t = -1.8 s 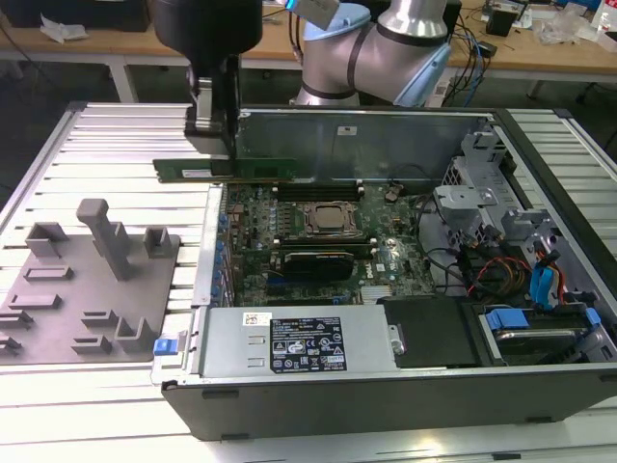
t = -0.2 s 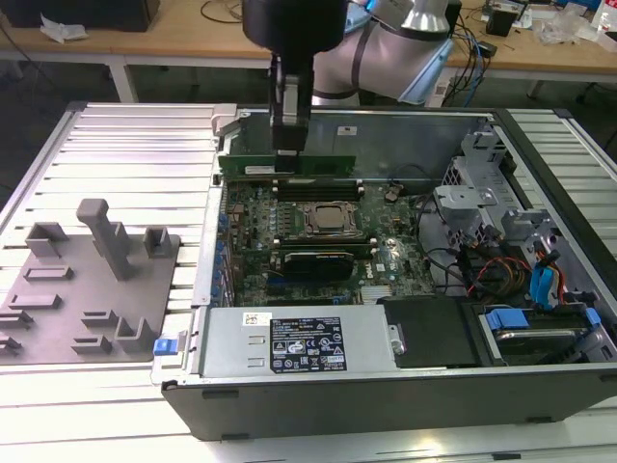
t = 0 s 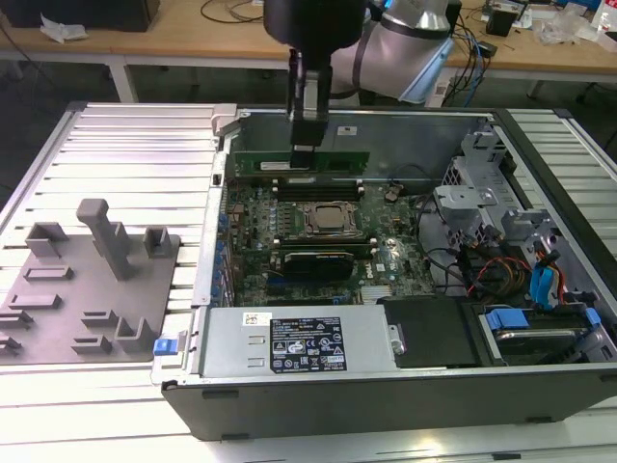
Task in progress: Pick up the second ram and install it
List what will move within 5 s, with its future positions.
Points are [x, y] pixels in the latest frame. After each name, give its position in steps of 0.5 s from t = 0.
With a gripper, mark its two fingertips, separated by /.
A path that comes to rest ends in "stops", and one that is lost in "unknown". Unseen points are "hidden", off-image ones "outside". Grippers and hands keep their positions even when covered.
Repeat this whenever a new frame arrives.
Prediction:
green RAM stick: [302, 163] [313, 160] [325, 160] [332, 161] [333, 166] [334, 171] [336, 176] [337, 180] [337, 181] [338, 182] [340, 185]
gripper: [287, 169]/[287, 172] [304, 164]/[304, 166] [314, 161]/[314, 163] [321, 165]/[322, 167] [325, 169]/[325, 171] [325, 175]/[326, 177] [326, 181]/[326, 183] [327, 185]/[327, 188] [327, 187]/[327, 189] stops

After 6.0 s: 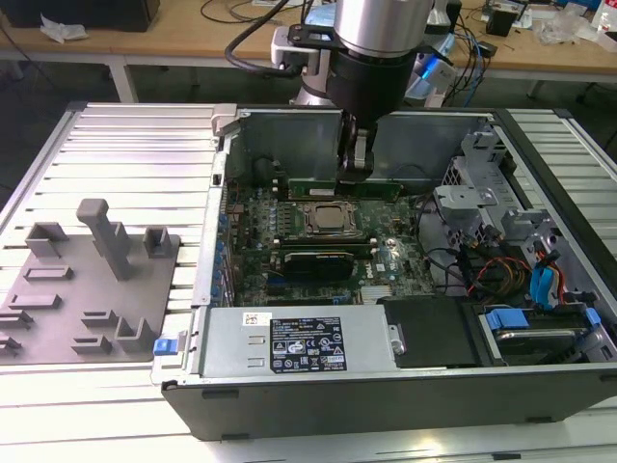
green RAM stick: [344, 190] [344, 193] [343, 198] [342, 204] [342, 205] [342, 205] [342, 205] [343, 209] [342, 214] [336, 218] [333, 225]
gripper: [334, 195]/[334, 197] [333, 197]/[333, 200] [333, 201]/[333, 203] [332, 207]/[332, 209] [332, 210]/[332, 212] [332, 209]/[332, 212] [332, 209]/[332, 212] [335, 213]/[335, 215] [335, 216]/[335, 218] [327, 221]/[327, 223] [324, 228]/[324, 230]

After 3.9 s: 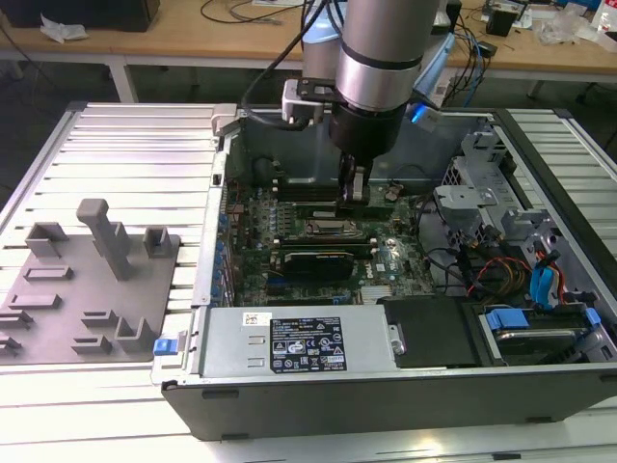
green RAM stick: [343, 213] [338, 217] [334, 223] [330, 230] [328, 234] stops
gripper: [336, 215]/[336, 217] [328, 220]/[328, 222] [325, 226]/[325, 228] [322, 232]/[322, 234] [319, 235]/[319, 237] stops

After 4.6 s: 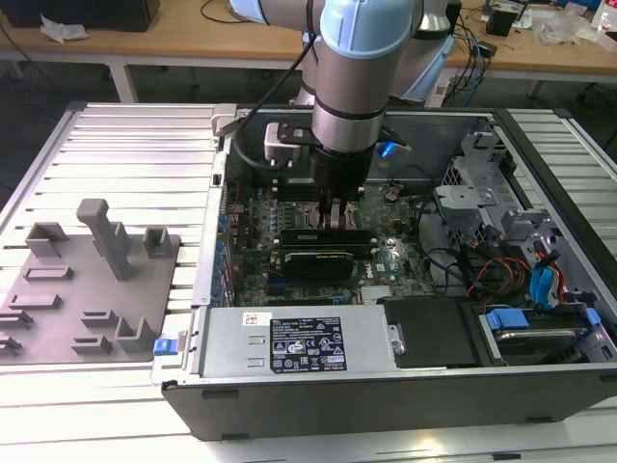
gripper: [317, 238]/[317, 241] [317, 239]/[317, 241] [318, 239]/[318, 241] [318, 239]/[318, 241] [318, 239]/[318, 241] [318, 241]/[318, 243] [318, 241]/[318, 243] [319, 241]/[319, 243] [319, 241]/[319, 244] [319, 236]/[319, 242] [321, 224]/[321, 225]

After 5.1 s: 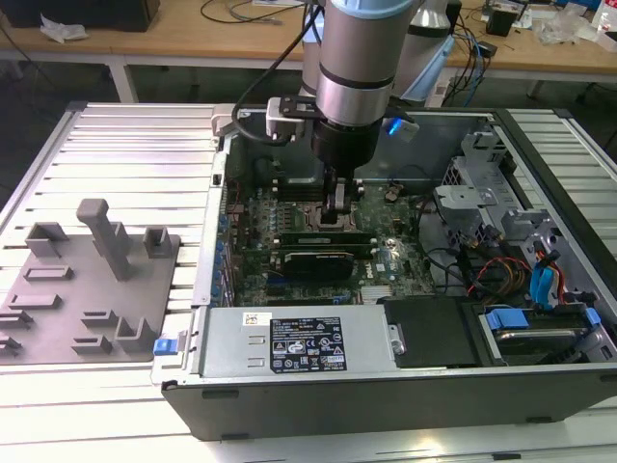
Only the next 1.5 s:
gripper: [321, 224]/[321, 225] [322, 224]/[322, 225] [349, 228]/[349, 229] [352, 234]/[352, 235]

